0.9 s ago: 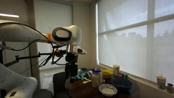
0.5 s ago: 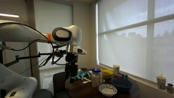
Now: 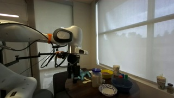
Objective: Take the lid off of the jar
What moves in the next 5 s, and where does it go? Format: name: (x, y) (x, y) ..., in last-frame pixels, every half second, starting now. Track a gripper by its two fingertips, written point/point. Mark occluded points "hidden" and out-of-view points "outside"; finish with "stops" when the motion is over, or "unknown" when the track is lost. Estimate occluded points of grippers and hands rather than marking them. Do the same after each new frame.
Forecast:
gripper: (75, 83)/(70, 79) (85, 83)/(81, 77) (85, 82)/(80, 77) (90, 79)/(85, 72) (92, 77)/(87, 70) (96, 74)/(92, 67) (98, 75)/(95, 67) (99, 75)/(96, 67) (99, 74)/(98, 69) (99, 74)/(98, 70) (100, 73)/(99, 70)

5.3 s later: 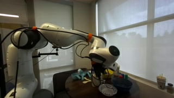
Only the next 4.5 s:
blue jar lid: hidden hidden hidden hidden (112, 78) (116, 78) stops
gripper: (100, 72)/(99, 70) (100, 71)/(99, 69) (100, 68)/(100, 66) (101, 65)/(101, 63) (100, 62)/(99, 60) (100, 63)/(98, 59) (102, 66)/(98, 58) (102, 60)/(96, 55) (102, 55)/(97, 53) (101, 55)/(97, 55)

